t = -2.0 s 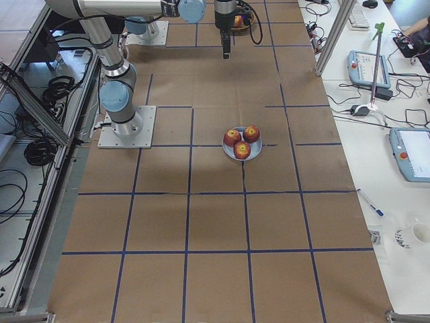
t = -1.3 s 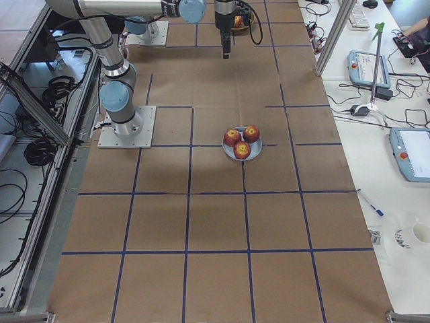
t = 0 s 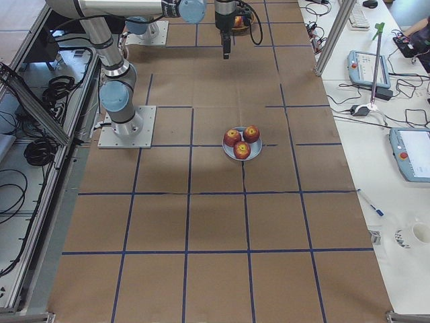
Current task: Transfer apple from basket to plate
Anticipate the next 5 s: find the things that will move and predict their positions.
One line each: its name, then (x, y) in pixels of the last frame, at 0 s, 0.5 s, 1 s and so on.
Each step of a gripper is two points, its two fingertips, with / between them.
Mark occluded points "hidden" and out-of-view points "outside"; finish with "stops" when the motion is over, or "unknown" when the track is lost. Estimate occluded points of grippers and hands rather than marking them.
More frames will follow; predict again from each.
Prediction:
robot's left gripper: outside outside/(218, 2) (232, 1)/(229, 10) (238, 8)/(236, 16) (238, 12)/(236, 21) (238, 16)/(237, 24) (238, 19)/(237, 27) (239, 22)/(238, 28) (243, 19)/(242, 24) (249, 20)/(249, 25) (249, 45)/(250, 51)

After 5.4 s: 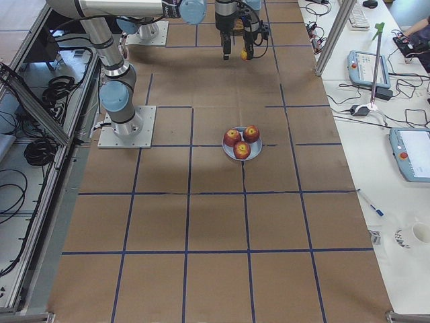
yellow-red apple: (247, 55) (242, 66) (240, 68) stops
robot's left gripper: (248, 63)/(249, 69) (244, 67)/(245, 73) (242, 68)/(242, 75) (239, 69)/(240, 76) (240, 65)/(240, 75) (242, 40)/(243, 50) (235, 3)/(236, 12) outside outside outside outside
robot's right gripper: (224, 47)/(226, 60) (224, 47)/(226, 60) (224, 47)/(226, 60) (224, 47)/(226, 60) (224, 47)/(226, 60) (224, 47)/(226, 60) (224, 47)/(226, 60) (229, 46)/(231, 59) (246, 37)/(247, 49) (248, 42)/(248, 53) (245, 55)/(245, 66)

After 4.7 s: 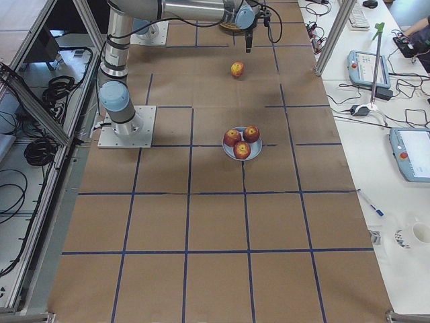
yellow-red apple: (237, 69) (237, 69) (237, 69) (238, 69) (242, 65) (247, 61) (248, 90) (246, 113) (244, 128) (244, 133) (245, 133)
robot's right gripper: (247, 47)/(247, 58) (243, 59)/(243, 69) (241, 64)/(240, 75) (238, 65)/(238, 75) (242, 64)/(241, 70) (248, 57)/(248, 63) (249, 85)/(252, 94) (244, 118)/(248, 127) (241, 126)/(245, 135) (243, 130)/(246, 139) (242, 125)/(248, 139)

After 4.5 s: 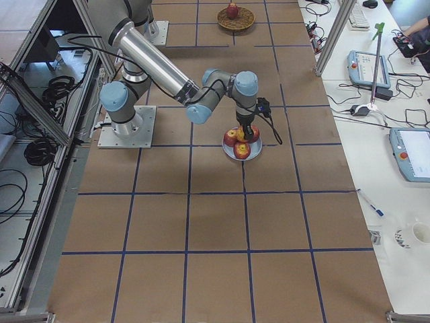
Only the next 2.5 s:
robot's right gripper: (243, 130)/(246, 139) (242, 125)/(248, 139) (243, 107)/(249, 123) (235, 68)/(238, 81) (222, 48)/(223, 60) (220, 44)/(221, 57)

